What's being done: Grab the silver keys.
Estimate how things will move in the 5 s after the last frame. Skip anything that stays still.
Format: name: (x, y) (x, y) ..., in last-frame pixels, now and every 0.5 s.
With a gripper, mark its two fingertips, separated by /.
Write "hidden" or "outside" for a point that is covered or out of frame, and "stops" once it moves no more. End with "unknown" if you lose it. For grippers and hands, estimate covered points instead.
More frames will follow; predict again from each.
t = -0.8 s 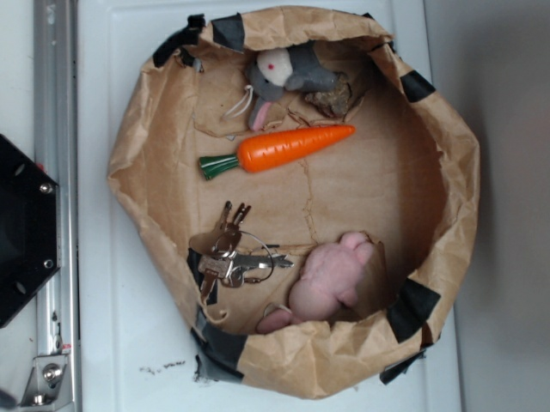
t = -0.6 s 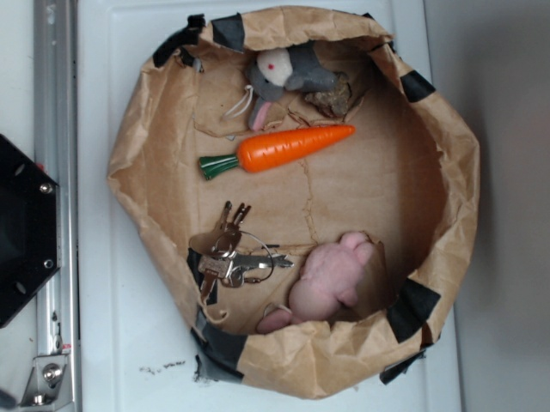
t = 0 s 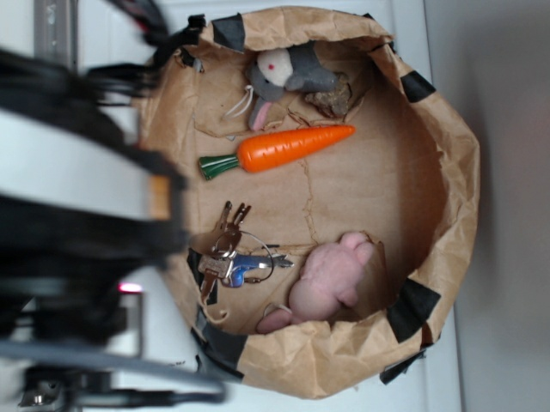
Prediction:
silver keys on a ring: (235, 255) (235, 255) (235, 255) (235, 255) (235, 255) (235, 255) (239, 254) (252, 253) (284, 241) hidden hidden
black robot gripper: (86, 202)/(133, 236) (217, 201)/(271, 231) (226, 198)/(273, 230) (235, 195)/(275, 228) (235, 200)/(270, 232) (227, 219)/(251, 239) (241, 223)/(254, 233) (256, 217)/(268, 227) (272, 206)/(285, 217) (284, 200)/(297, 210) (294, 197)/(308, 208)

